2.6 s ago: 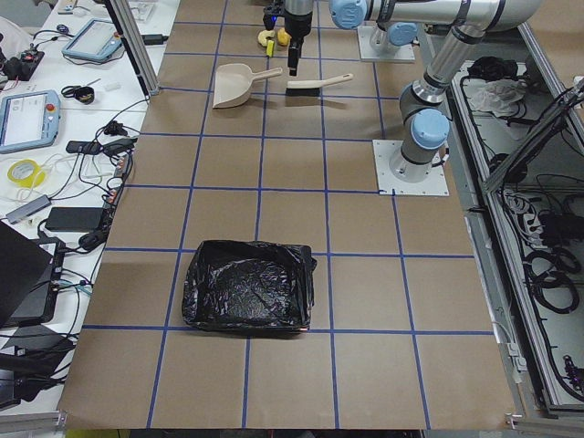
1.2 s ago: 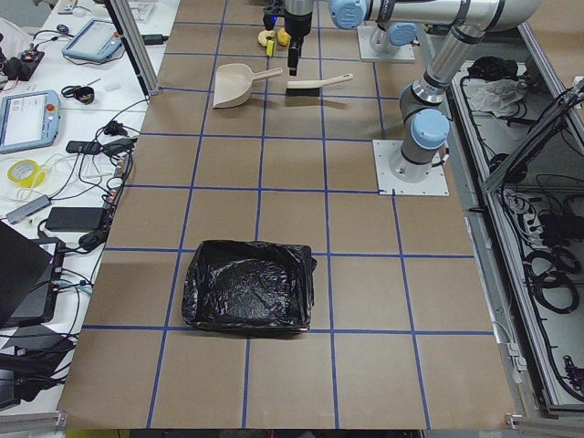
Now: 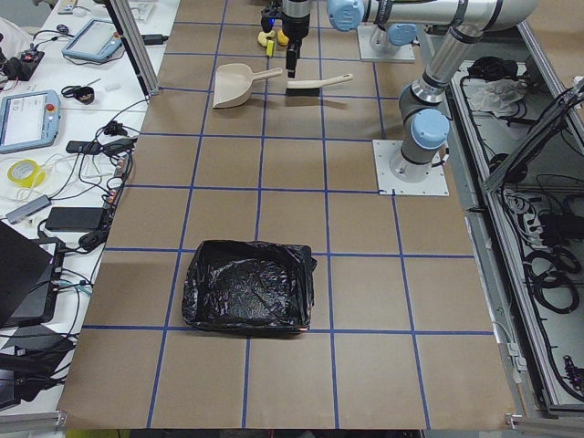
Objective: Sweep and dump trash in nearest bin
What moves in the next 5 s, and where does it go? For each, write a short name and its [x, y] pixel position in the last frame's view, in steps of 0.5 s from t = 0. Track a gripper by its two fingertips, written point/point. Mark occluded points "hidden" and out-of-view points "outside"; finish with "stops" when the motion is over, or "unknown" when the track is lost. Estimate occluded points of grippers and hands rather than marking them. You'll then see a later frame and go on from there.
beige dustpan: [238, 84] [238, 84] [238, 84] [238, 84] [238, 84] [238, 84] [238, 83] [238, 68] [237, 46] [247, 30] [259, 15]
robot's left gripper: [292, 78]/[296, 61] [293, 79]/[297, 61] [307, 74]/[312, 58] [322, 77]/[327, 59] [332, 81]/[336, 64] [339, 83]/[342, 67] [339, 83]/[340, 67] [340, 84]/[340, 70] [340, 87]/[340, 74] [342, 88]/[342, 77] [343, 86]/[342, 79]
robot's right gripper: outside outside [270, 12]/[272, 1] [262, 47]/[264, 35] [267, 70]/[268, 58] [272, 81]/[273, 69] [274, 83]/[274, 74] [272, 77]/[272, 72] [272, 40]/[271, 36] [280, 4]/outside outside

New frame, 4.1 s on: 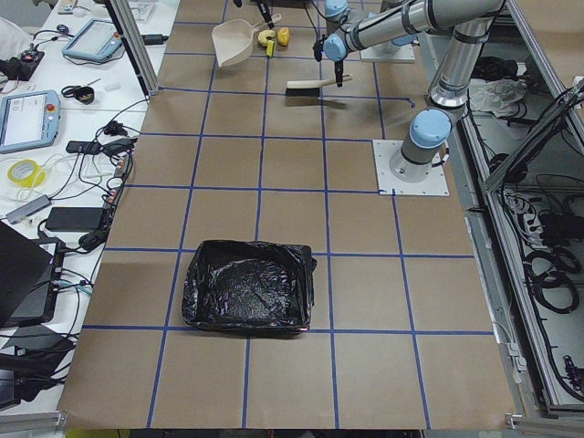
beige hand brush with black bristles: [315, 86] [314, 85] [314, 83] [306, 74] [297, 62] [287, 50] [282, 47] [278, 47] [275, 45] [276, 38] [277, 31]
beige dustpan: [237, 40] [250, 26] [263, 11] [268, 8] [270, 9] [273, 9] stops
yellow sponge: [270, 48] [270, 48] [270, 48] [270, 48] [270, 48] [270, 48] [270, 48] [270, 46] [270, 44] [269, 37] [269, 30]
robot's left gripper: [340, 88]/[340, 75] [342, 87]/[342, 77] [343, 85]/[343, 80] [338, 79]/[337, 75] [324, 55]/[323, 51] [315, 48]/[314, 43] [306, 45]/[305, 41] [301, 44]/[299, 40] [301, 44]/[299, 40] [300, 37]/[298, 32] [303, 25]/[301, 21]
robot's right gripper: [274, 28]/[273, 24] outside outside outside outside outside outside stops

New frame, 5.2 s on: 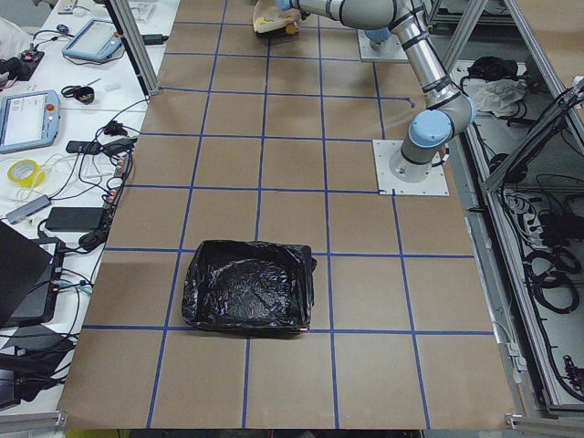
beige hand brush with black bristles: [277, 27] [280, 22] [284, 22] [289, 31] [294, 39] [303, 37] [302, 30] [298, 23] [295, 19] [297, 21] [299, 23]
orange-yellow bread roll: [291, 27] [293, 25] [294, 23] [293, 22] [293, 22] [293, 22] [291, 20] [288, 17] stops
robot's left gripper: [304, 21]/[302, 16] [307, 13]/[305, 8] [310, 12]/[307, 8] [306, 21]/[304, 17] [321, 29]/[318, 26] [330, 23]/[327, 19] [329, 15]/[326, 11] [324, 8]/[321, 5] [319, 2]/outside [320, 5]/[316, 1] [326, 10]/[323, 7]

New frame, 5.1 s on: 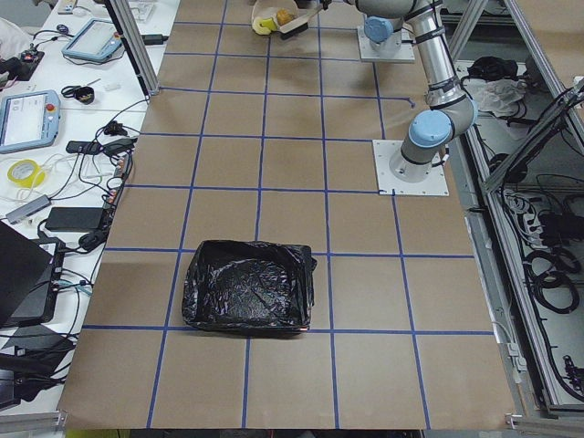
beige hand brush with black bristles: [299, 24] [291, 25] [282, 29] [274, 33] [270, 33] [267, 35] [266, 37] [265, 38] [265, 36] [269, 25] [267, 21]
robot's left gripper: [326, 11]/[323, 8] [317, 16]/[314, 12] [306, 23]/[304, 20] [302, 25]/[300, 21] [298, 27]/[296, 23] [294, 29]/[293, 25] [295, 32]/[293, 27] [292, 33]/[290, 29] [287, 32]/[285, 28] [295, 16]/[293, 12] [301, 6]/[298, 2]

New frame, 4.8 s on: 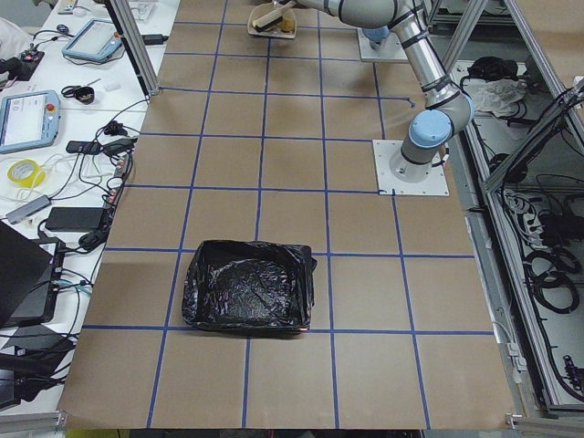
beige hand brush with black bristles: [272, 17] [258, 28] [244, 39] [246, 52] [263, 68] [277, 78] [286, 78] [291, 80] [295, 84] [298, 85] [300, 85]
robot's left gripper: [301, 5]/[298, 0] [293, 19]/[290, 15] [275, 34]/[273, 30] [267, 47]/[266, 43] [294, 66]/[294, 63] [310, 76]/[310, 72] [317, 76]/[317, 72] [321, 78]/[321, 75] [325, 83]/[325, 79] stops

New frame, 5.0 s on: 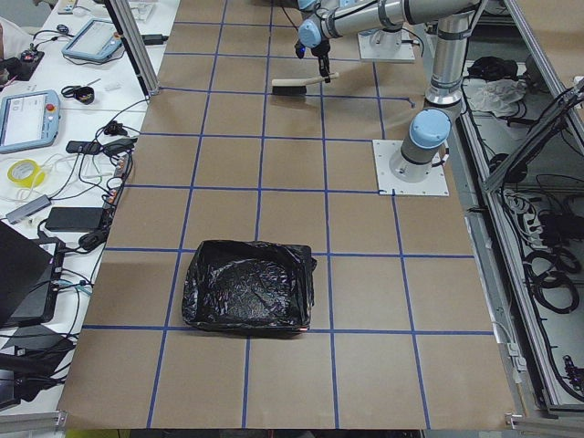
robot's left gripper: [329, 84]/[329, 80] [329, 85]/[329, 81] [329, 85]/[329, 82] [328, 85]/[329, 80] [327, 85]/[328, 78] [323, 85]/[323, 77] [298, 68]/[298, 55] [266, 61]/[268, 46] [266, 64]/[265, 48] [268, 72]/[269, 54] [273, 74]/[275, 56]
robot's right gripper: outside outside outside outside outside outside outside outside outside outside [264, 3]/[261, 0]

